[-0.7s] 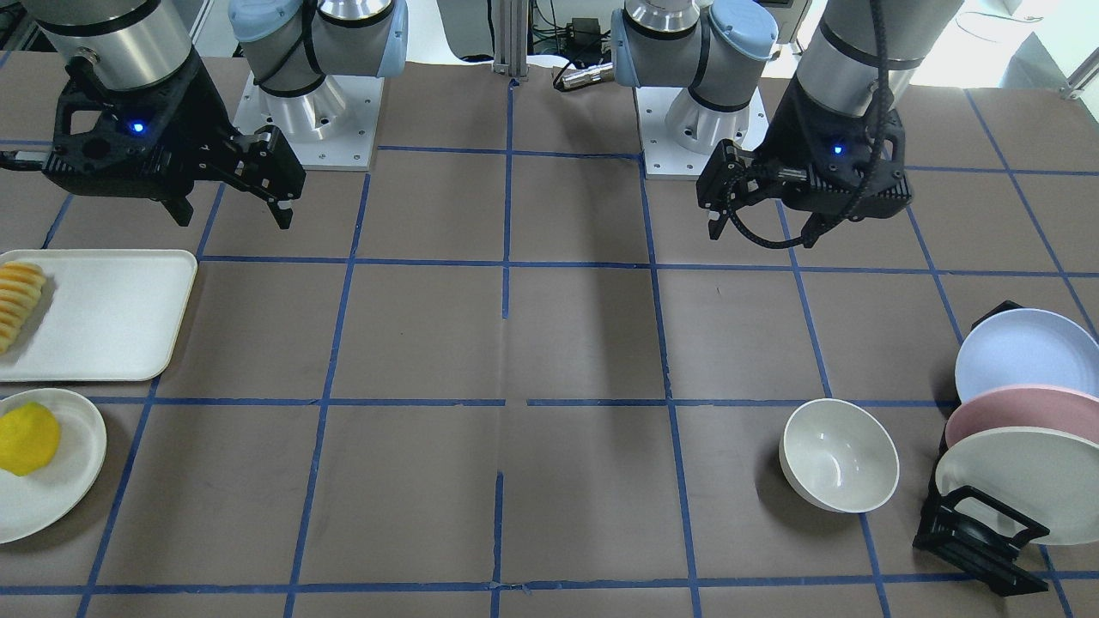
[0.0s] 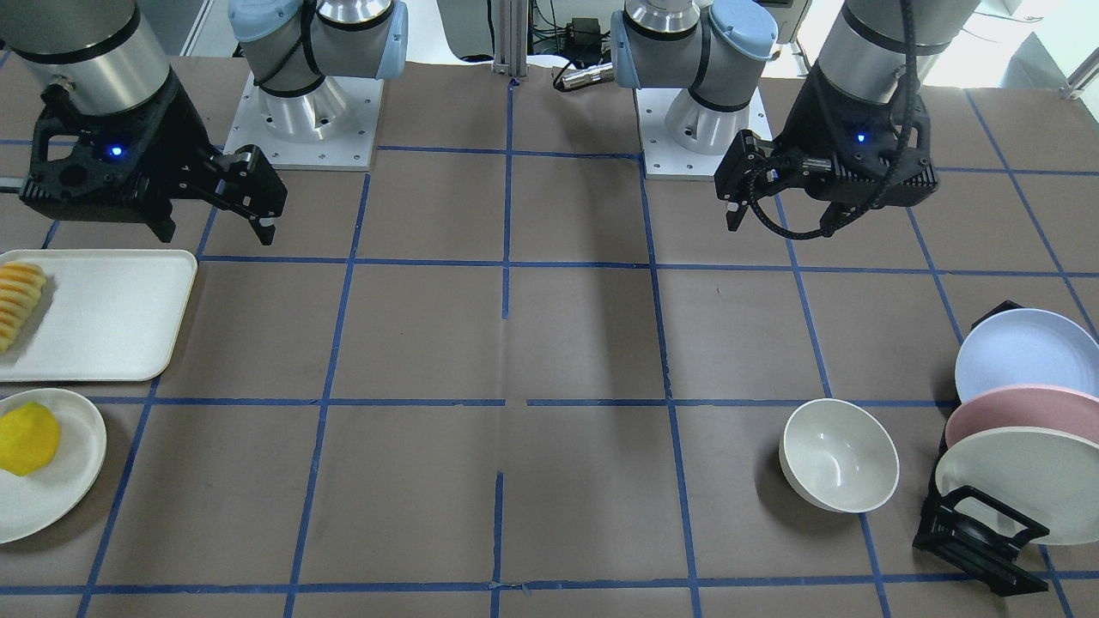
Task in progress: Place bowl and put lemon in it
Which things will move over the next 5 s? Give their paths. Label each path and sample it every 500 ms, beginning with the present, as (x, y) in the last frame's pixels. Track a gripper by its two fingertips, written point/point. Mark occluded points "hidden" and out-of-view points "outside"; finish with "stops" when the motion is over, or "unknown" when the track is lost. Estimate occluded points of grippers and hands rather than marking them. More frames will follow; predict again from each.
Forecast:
white bowl: (838, 455) (838, 455) (838, 455) (838, 455) (838, 455) (834, 456) (807, 454) (739, 438) (667, 421) (513, 399) (505, 400)
robot's left gripper: (820, 235)/(735, 229) (868, 318)/(789, 313) (922, 413)/(854, 409) (914, 451)/(850, 448) (902, 462)/(842, 459) (874, 464)/(847, 462) (864, 466)/(864, 466) (858, 451)/(858, 451) (710, 430)/(710, 430) (565, 404)/(565, 404) (550, 402)/(550, 402)
robot's right gripper: (262, 239)/(171, 236) (75, 272)/outside outside outside (36, 419)/outside (58, 434)/outside (56, 444)/(14, 448) (37, 442)/outside outside (0, 267)/outside (75, 270)/(17, 274)

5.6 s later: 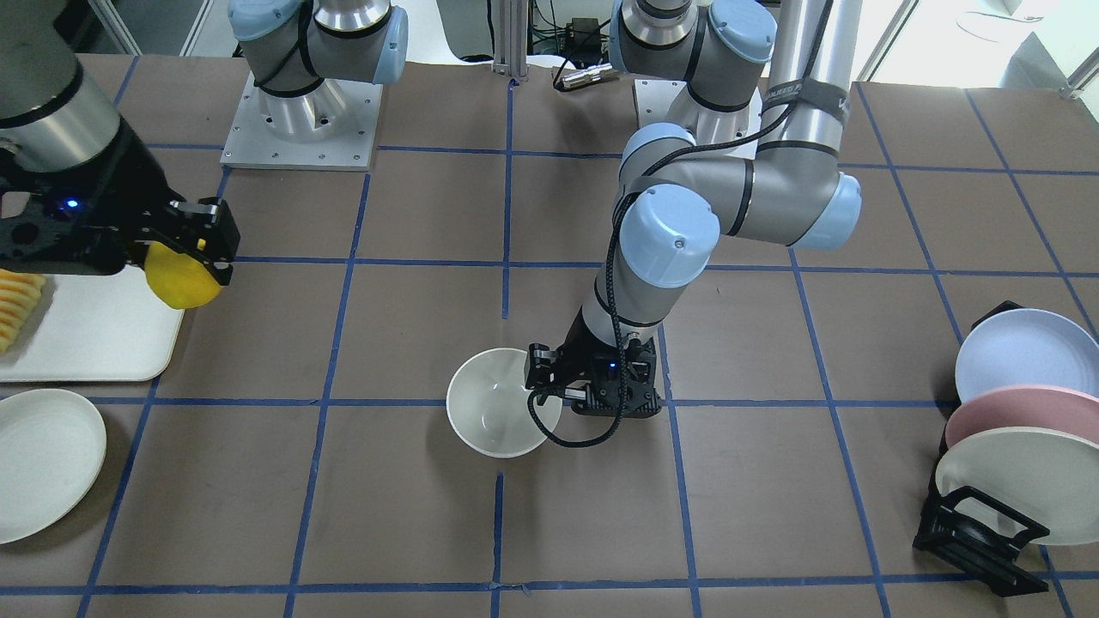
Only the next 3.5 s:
yellow lemon: (180, 273) (307, 298) (404, 341) (484, 393) (507, 410) stops
robot's left gripper: (591, 402)/(546, 399) (730, 330)/(652, 323) (808, 237)/(724, 230) (806, 235)/(724, 228) (816, 234)/(733, 229) stops
robot's right gripper: (227, 278)/(171, 276) (341, 289)/(288, 285) (471, 358)/(424, 357) (526, 396)/(485, 397) (529, 409)/(488, 410) (531, 376)/(461, 378) (469, 252)/(387, 250) (357, 211)/(269, 209)

